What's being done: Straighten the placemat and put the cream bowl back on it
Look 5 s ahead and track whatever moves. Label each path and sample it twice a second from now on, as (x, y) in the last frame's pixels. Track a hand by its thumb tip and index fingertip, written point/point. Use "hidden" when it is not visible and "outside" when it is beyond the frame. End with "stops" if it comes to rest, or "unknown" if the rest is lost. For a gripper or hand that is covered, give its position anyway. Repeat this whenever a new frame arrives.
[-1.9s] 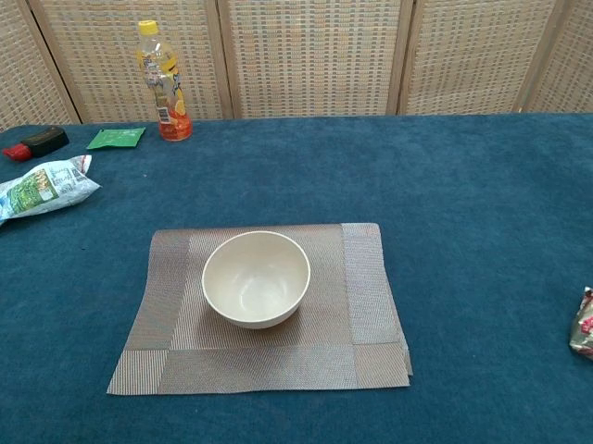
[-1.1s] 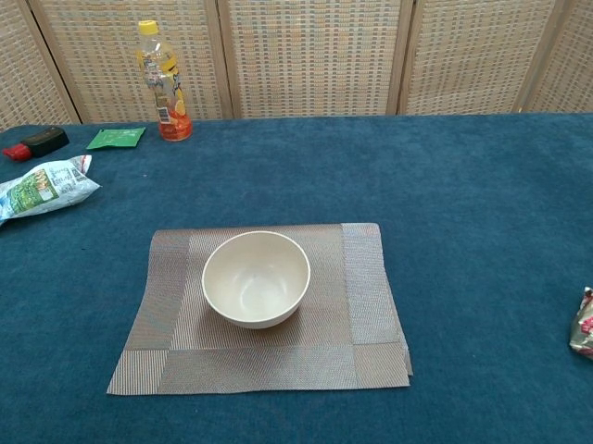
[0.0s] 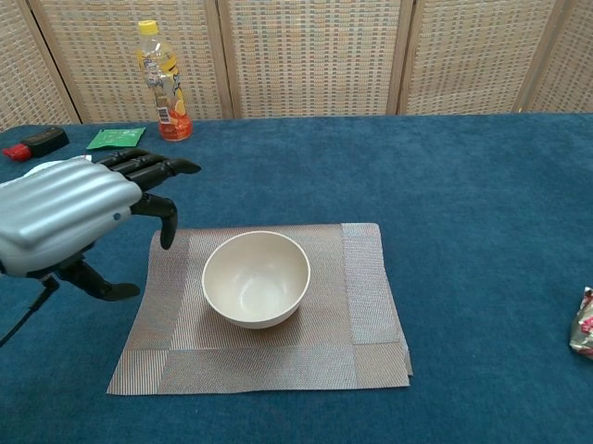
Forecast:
cream bowl: (256, 279) (258, 279) (244, 258) (175, 207) (47, 197) (6, 226) (5, 238) (5, 241) hidden (5, 241) (5, 241)
left robot hand: (138, 290)/(166, 247) (205, 314)/(224, 283) (214, 299)/(220, 282) (152, 246)/(149, 238) (30, 236)/(23, 226) outside outside outside (60, 326)/(125, 238) (100, 371)/(167, 282) (96, 387)/(167, 299)

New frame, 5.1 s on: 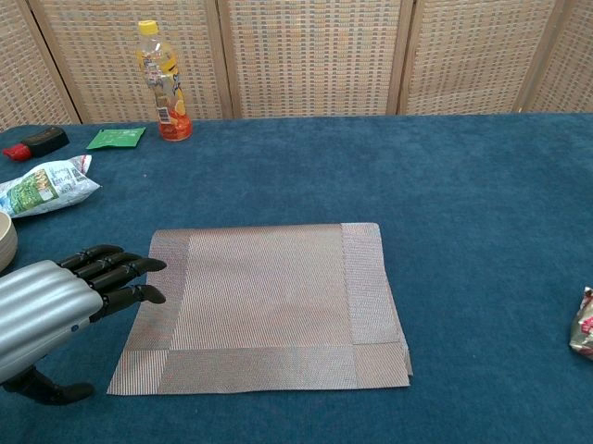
beige woven placemat: (265, 311) (265, 311) (266, 311) (267, 310) (268, 309) (268, 309) (272, 305) (277, 299) stops
left robot hand: (93, 388)/(165, 301) (107, 391)/(175, 308) (107, 398)/(176, 319) (114, 388)/(177, 312) (120, 387)/(178, 317) (122, 389)/(172, 327) (129, 383)/(173, 332) (138, 369)/(158, 351) (140, 361)/(155, 352) (140, 348)/(146, 350) (141, 303)/(146, 305)

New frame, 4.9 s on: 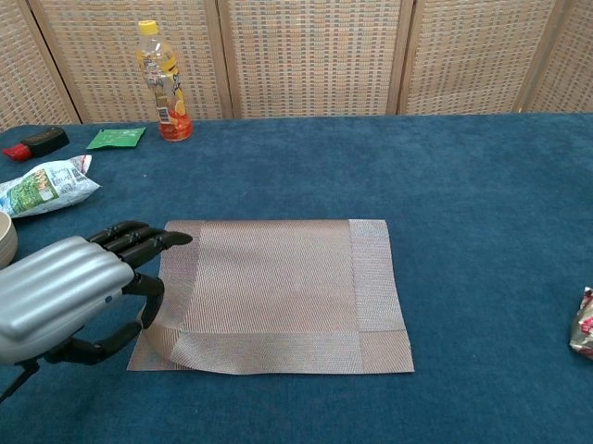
beige woven placemat: (275, 299) (271, 297) (271, 255) (271, 247) (271, 265) stops
left robot hand: (139, 325)/(145, 327) (148, 218)/(154, 218) (155, 139)/(160, 134) (148, 105)/(164, 66) (112, 128)/(141, 46) outside outside outside outside outside outside
right robot hand: outside outside outside outside outside outside outside (546, 354)/(479, 224) (436, 369)/(385, 248) (413, 368)/(372, 253) (394, 355)/(358, 250)

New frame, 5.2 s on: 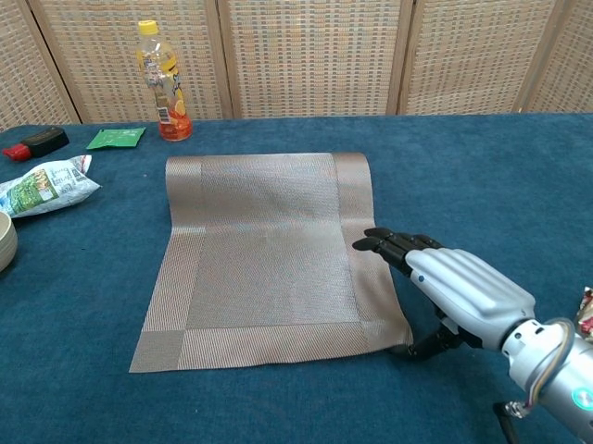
beige woven placemat: (271, 264) (268, 260) (268, 261) (267, 259) (284, 270) (365, 281) (437, 269) (450, 254) (445, 250) stops
left robot hand: outside outside outside outside outside outside outside outside outside (29, 193)/(65, 94) (158, 207)/(209, 115)
right robot hand: (387, 347)/(353, 246) (389, 320)/(359, 255) (387, 323)/(385, 306) (388, 322)/(392, 311) (426, 312)/(431, 303) (534, 260)/(538, 250) outside outside outside outside outside

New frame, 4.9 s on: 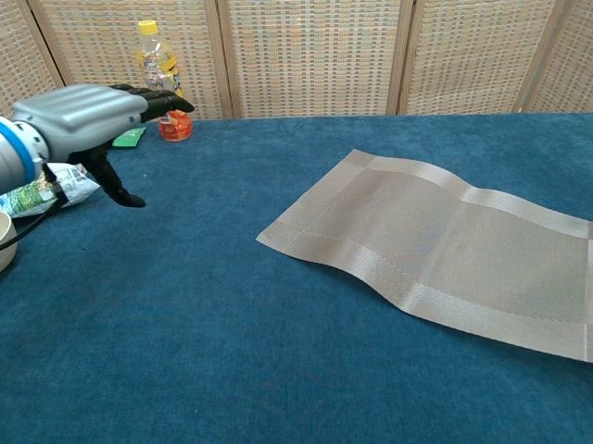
beige woven placemat: (445, 250) (445, 250) (445, 250) (445, 250) (454, 248) (458, 250) (452, 261) (423, 274) (376, 295) (347, 315) (333, 322)
left robot hand: (144, 204)/(194, 109) (217, 216)/(270, 137) (244, 240)/(296, 168) (254, 245)/(311, 180) (285, 224)/(335, 175) (297, 220)/(332, 189) (292, 215)/(305, 204) (252, 223)/(266, 214) (197, 273)/(213, 263) (161, 329)/(179, 319) (140, 340)/(177, 317)

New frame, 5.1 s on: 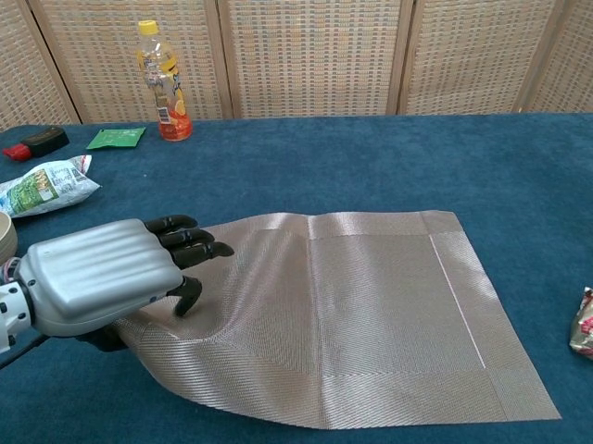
cream bowl: (5, 241) hidden hidden (5, 241) (5, 241) (5, 239) (9, 227) (30, 201) (128, 190) (231, 247) (259, 283)
left robot hand: (135, 340)/(178, 314) (79, 349)/(197, 255) (6, 364)/(143, 252) outside outside outside outside outside (94, 232)/(93, 226) (189, 281)/(191, 275) (216, 312)/(218, 307)

